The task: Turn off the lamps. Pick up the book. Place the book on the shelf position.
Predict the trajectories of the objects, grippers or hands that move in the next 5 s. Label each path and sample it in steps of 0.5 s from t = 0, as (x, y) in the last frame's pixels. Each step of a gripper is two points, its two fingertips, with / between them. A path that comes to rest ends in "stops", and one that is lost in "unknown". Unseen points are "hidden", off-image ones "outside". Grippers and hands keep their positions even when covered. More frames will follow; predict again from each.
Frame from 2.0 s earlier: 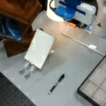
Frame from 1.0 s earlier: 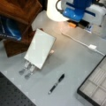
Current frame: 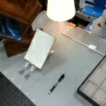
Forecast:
gripper: (90, 18)/(104, 23) (96, 18)/outside (99, 18)/outside (99, 20)/outside (103, 22)/outside (103, 25)/(103, 25) (102, 30)/(102, 30) (103, 34)/(103, 34) (102, 39)/(102, 39) (100, 42)/(101, 42) (99, 45)/(99, 45)

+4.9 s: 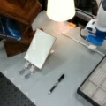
gripper: (99, 44)/(99, 44) (99, 46)/(99, 46) (97, 48)/(97, 48) (96, 49)/(96, 49) (96, 48)/(96, 48) (97, 44)/(97, 44) (96, 41)/(96, 41) (97, 37)/(97, 37) (96, 33)/(100, 35) (90, 29)/(103, 35) (88, 27)/(101, 33)

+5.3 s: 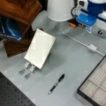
gripper: (86, 26)/(99, 33) (78, 30)/(91, 37) (72, 35)/(87, 42) (60, 40)/(76, 47) (51, 39)/(66, 45) (45, 37)/(60, 44) (46, 40)/(59, 49) (46, 41)/(58, 51) (49, 38)/(58, 48) (49, 39)/(57, 47) (47, 38)/(55, 45)

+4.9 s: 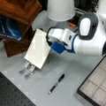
white book: (40, 49) (40, 49) (40, 49) (38, 48) (39, 47) (41, 46) (42, 40) (42, 32) (42, 25) (41, 19) (40, 12)
gripper: (47, 38)/(55, 46) (48, 37)/(55, 44) (49, 39)/(54, 44) (51, 41)/(51, 42) (51, 42)/(51, 42) (50, 38)/(51, 38) (52, 33)/(53, 33) (54, 26)/(55, 27) (54, 20)/(55, 20) (55, 11)/(56, 11) (54, 4)/(55, 4)

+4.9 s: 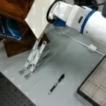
white book: (41, 13) (38, 8) (36, 4) (36, 2) (35, 2) (33, 4) (33, 6) stops
gripper: (55, 4)/(56, 5) outside/(52, 0) outside outside outside outside outside outside outside outside/(71, 4) (64, 10)/(81, 17)

